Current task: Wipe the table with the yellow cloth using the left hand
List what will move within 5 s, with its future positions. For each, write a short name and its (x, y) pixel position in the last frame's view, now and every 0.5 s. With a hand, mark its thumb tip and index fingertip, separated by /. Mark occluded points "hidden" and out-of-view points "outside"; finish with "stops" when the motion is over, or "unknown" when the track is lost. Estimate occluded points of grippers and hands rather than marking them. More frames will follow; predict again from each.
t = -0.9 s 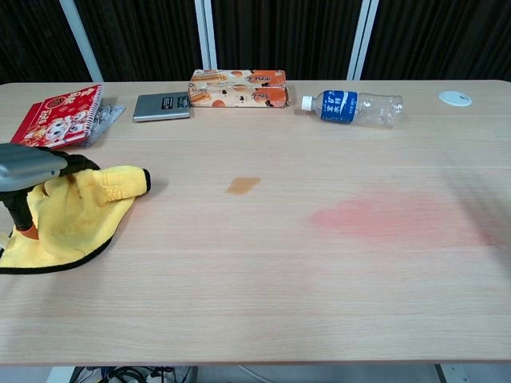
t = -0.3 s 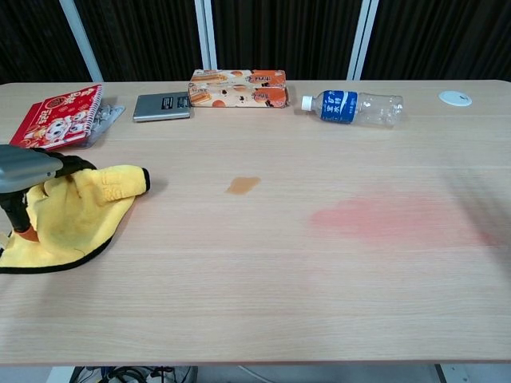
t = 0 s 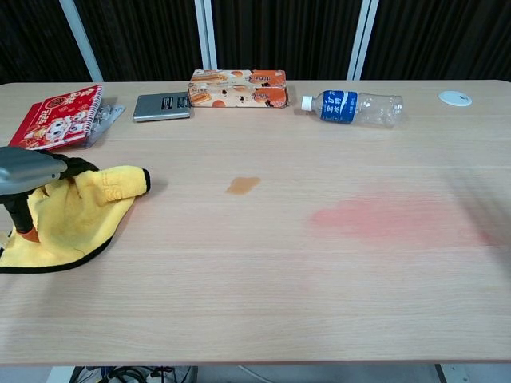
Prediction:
yellow cloth with black trim: (70, 219) (70, 218) (91, 200) (172, 167) (235, 168) (251, 174) (216, 161) (212, 164) (240, 179) (218, 169) (203, 166)
left five-fingered robot hand: (38, 242)/(99, 176) (39, 235)/(86, 184) (68, 211)/(97, 174) (145, 174)/(172, 136) (210, 170)/(239, 134) (227, 174)/(253, 141) (187, 161)/(210, 131) (187, 169)/(210, 140) (221, 190)/(244, 161) (187, 174)/(209, 145) (175, 170)/(199, 142)

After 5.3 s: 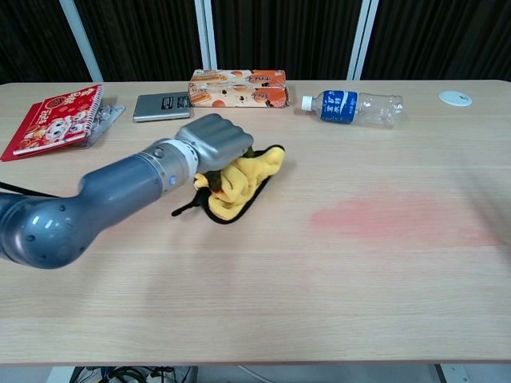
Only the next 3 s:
yellow cloth with black trim: (236, 180) (277, 194) (237, 172) (164, 142) (96, 120) (93, 167) (95, 174)
left five-fingered robot hand: (221, 192)/(247, 163) (259, 206)/(287, 178) (211, 174)/(237, 148) (130, 138)/(154, 109) (62, 117)/(86, 81) (45, 142)/(80, 65) outside

